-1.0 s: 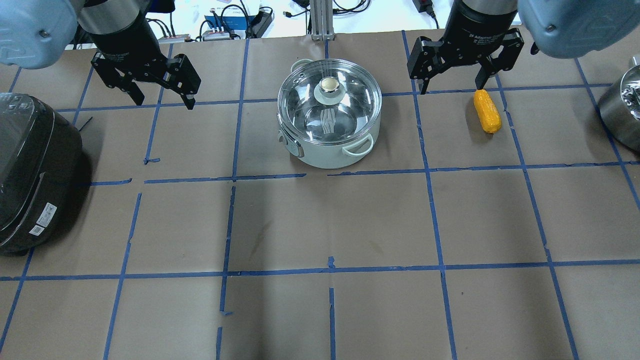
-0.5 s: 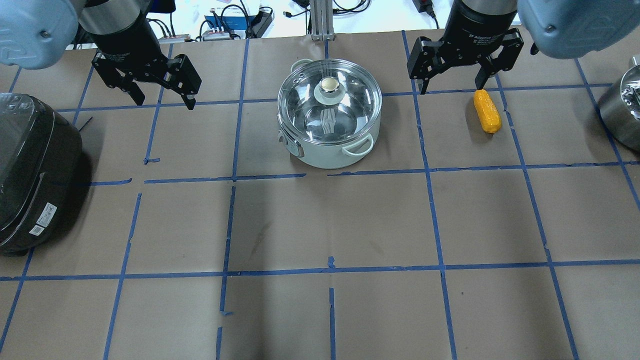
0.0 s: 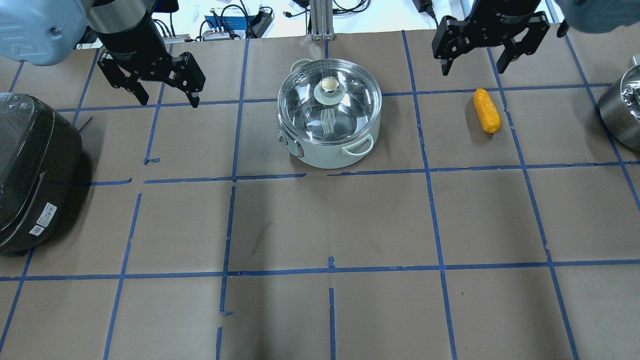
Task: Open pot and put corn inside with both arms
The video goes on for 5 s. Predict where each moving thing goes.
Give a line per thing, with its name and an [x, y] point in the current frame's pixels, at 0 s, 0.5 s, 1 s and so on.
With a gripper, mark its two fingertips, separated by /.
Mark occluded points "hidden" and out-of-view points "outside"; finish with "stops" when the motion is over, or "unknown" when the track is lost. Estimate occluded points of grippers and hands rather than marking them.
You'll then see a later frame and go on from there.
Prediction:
glass pot lid: [330, 100] [330, 100] [330, 100] [330, 100] [332, 101] [333, 98] [279, 76] [228, 85] [200, 112] [199, 127] [201, 130]
yellow corn cob: [487, 110] [487, 110] [487, 110] [488, 112] [493, 110] [511, 95] [491, 82] [419, 73] [343, 76] [332, 106] [333, 113]
robot's left gripper: [149, 103]/[196, 105] [221, 81]/[265, 82] [306, 73]/[347, 73] [316, 87]/[355, 87] [319, 90]/[353, 92] [323, 89]/[344, 91] [273, 60]/[295, 62] [196, 73]/[216, 75] [185, 103]/[203, 105] [184, 118]/[202, 119] [169, 104]/[203, 106]
robot's right gripper: [445, 72]/[496, 70] [484, 55]/[526, 55] [481, 86]/[510, 85] [475, 110]/[500, 109] [480, 114]/[494, 113] [497, 94]/[513, 93] [483, 77]/[502, 76] [398, 68]/[415, 68] [333, 75]/[349, 74] [324, 106]/[339, 105] [317, 98]/[351, 94]

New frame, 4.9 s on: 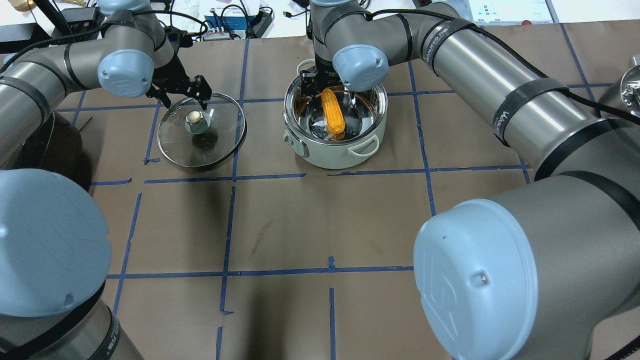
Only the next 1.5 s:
robot's left gripper: [171, 107]/[204, 108] [139, 91]/[181, 93] [136, 91]/[183, 95] [144, 94]/[190, 98]
robot's right gripper: [317, 101]/[350, 97] [343, 77]/[385, 73] [418, 93]/[467, 92] [429, 111]/[481, 109]

